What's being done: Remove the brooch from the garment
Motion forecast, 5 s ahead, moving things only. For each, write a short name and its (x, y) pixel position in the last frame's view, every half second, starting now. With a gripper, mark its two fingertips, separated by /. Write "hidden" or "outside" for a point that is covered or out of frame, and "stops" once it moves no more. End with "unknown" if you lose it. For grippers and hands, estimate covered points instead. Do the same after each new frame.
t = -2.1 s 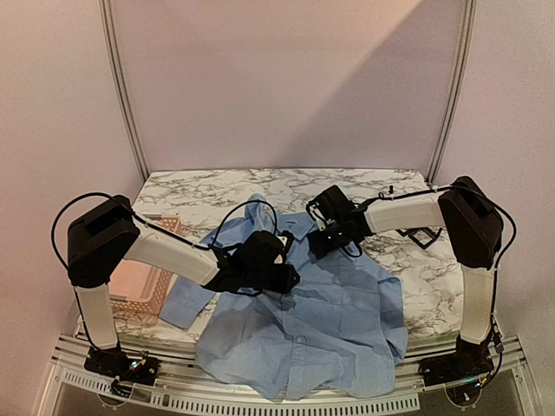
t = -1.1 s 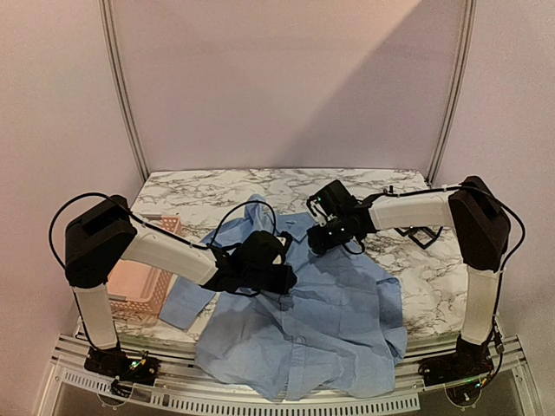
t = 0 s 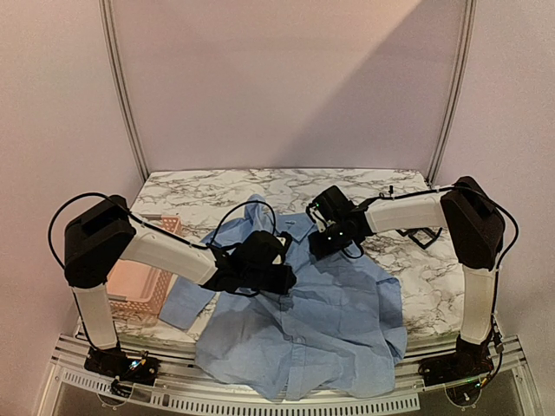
robot's left gripper: (291, 280)/(295, 280) (277, 263)/(292, 267) (270, 245)/(293, 252) (280, 251)/(301, 261) (283, 252)/(302, 262) (296, 259)/(296, 259) (298, 262)/(298, 262) (299, 263)/(299, 263) (299, 263)/(299, 263) (298, 263)/(299, 263) (290, 242)/(310, 252)
robot's right gripper: (311, 251)/(325, 245) (312, 250)/(324, 246) (312, 248)/(321, 248) (308, 253)/(312, 253) (307, 248)/(310, 249) (308, 250)/(309, 251) (312, 243)/(318, 242) (314, 239)/(325, 235) (308, 251)/(317, 248) (315, 249)/(316, 249) (322, 249)/(323, 249)

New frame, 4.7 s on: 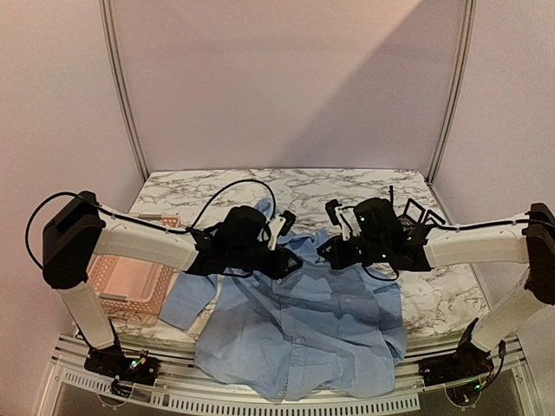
round brooch: (320, 257) (324, 256) (324, 253) (322, 253) (319, 253) (317, 253) (316, 252) (316, 252) (313, 252) (307, 253) (305, 258)
robot's left gripper: (294, 261)/(302, 264) (300, 227)/(320, 240) (304, 238)/(320, 248) (313, 251)/(317, 253) (314, 255)/(314, 256) (311, 258)/(312, 259) (311, 255)/(312, 255) (311, 256)/(311, 256) (308, 259)/(309, 260) (303, 258)/(304, 259) (301, 267)/(302, 268)
robot's right gripper: (318, 251)/(320, 251) (324, 248)/(325, 247) (325, 245)/(326, 245) (323, 248)/(323, 248) (322, 250)/(324, 249) (321, 257)/(324, 255) (321, 258)/(323, 257) (320, 259)/(321, 258) (316, 261)/(316, 260) (311, 258)/(311, 259) (309, 267)/(309, 268)

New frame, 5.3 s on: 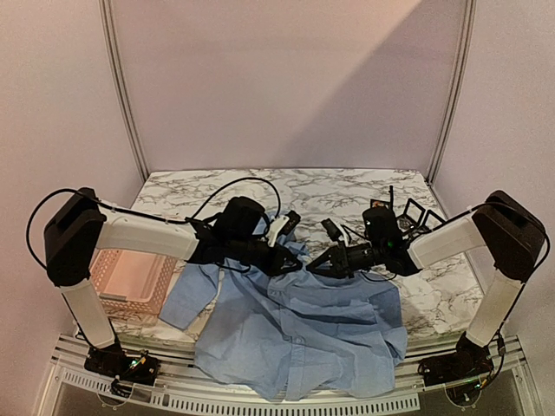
round brooch: (304, 261) (315, 258) (319, 263) (320, 266) (319, 265) (322, 262) (329, 256) (332, 249) (326, 238) (319, 228) (305, 233)
robot's left gripper: (301, 267)/(302, 268) (310, 262)/(311, 262) (312, 272)/(313, 272) (314, 271)/(314, 271) (313, 271)/(314, 272) (307, 267)/(314, 272) (298, 258)/(309, 265) (303, 263)/(303, 263) (270, 245)/(287, 250) (242, 203)/(267, 214) (277, 246)/(280, 261)
robot's right gripper: (309, 268)/(309, 268) (316, 260)/(319, 261) (330, 247)/(335, 246) (327, 256)/(331, 256) (323, 268)/(325, 267) (326, 263)/(327, 263) (337, 255)/(337, 255) (341, 255)/(342, 255) (351, 244)/(351, 244) (338, 228)/(338, 227) (303, 246)/(303, 245)

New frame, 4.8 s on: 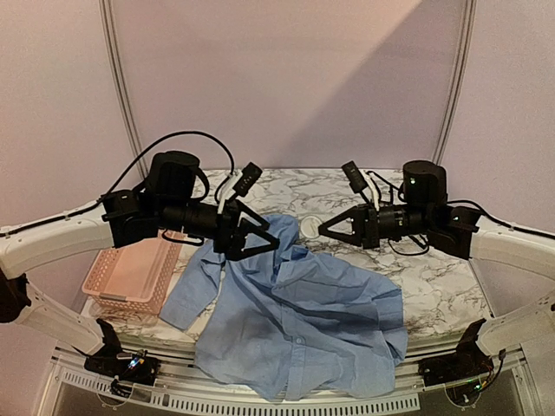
round brooch: (310, 227) (298, 239) (286, 251) (286, 253) (282, 243) (283, 238) (283, 238) (282, 237) (281, 234) stops
robot's left gripper: (268, 226)/(278, 243) (280, 256)/(281, 266) (279, 257)/(280, 262) (280, 258)/(280, 259) (276, 246)/(276, 246) (277, 242)/(277, 242) (277, 242)/(277, 243) (277, 241)/(277, 241) (276, 238)/(277, 238) stops
robot's right gripper: (320, 231)/(320, 231) (294, 249)/(294, 249) (295, 255)/(295, 254) (294, 258)/(294, 257) (290, 260)/(292, 253) (286, 251)/(289, 246) (284, 248)/(286, 245) (282, 243)/(283, 241) (282, 237)/(283, 236) stops

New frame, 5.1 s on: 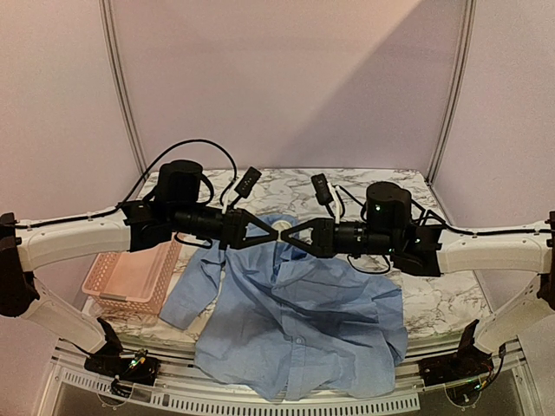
round brooch: (281, 231) (280, 234) (280, 238) (280, 240) (280, 240) (284, 238) (297, 231) hidden hidden hidden hidden
robot's left gripper: (277, 236)/(277, 236) (277, 236)/(277, 236) (274, 244)/(274, 244) (275, 243)/(275, 243) (275, 243)/(275, 243) (275, 245)/(275, 245) (249, 224)/(261, 232) (157, 181)/(186, 184) (145, 187)/(176, 187) stops
robot's right gripper: (284, 234)/(286, 234) (287, 234)/(290, 234) (299, 226)/(307, 222) (287, 241)/(292, 238) (287, 239)/(289, 238) (287, 239)/(288, 238) (319, 225)/(320, 225) (397, 236)/(398, 236) (426, 230)/(427, 230) stops

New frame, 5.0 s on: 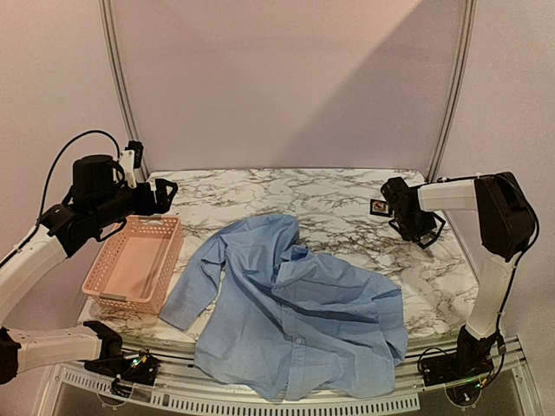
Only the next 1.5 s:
robot's right gripper: (426, 229)/(426, 229) (422, 231)/(428, 229) (416, 233)/(427, 229) (395, 217)/(419, 215)

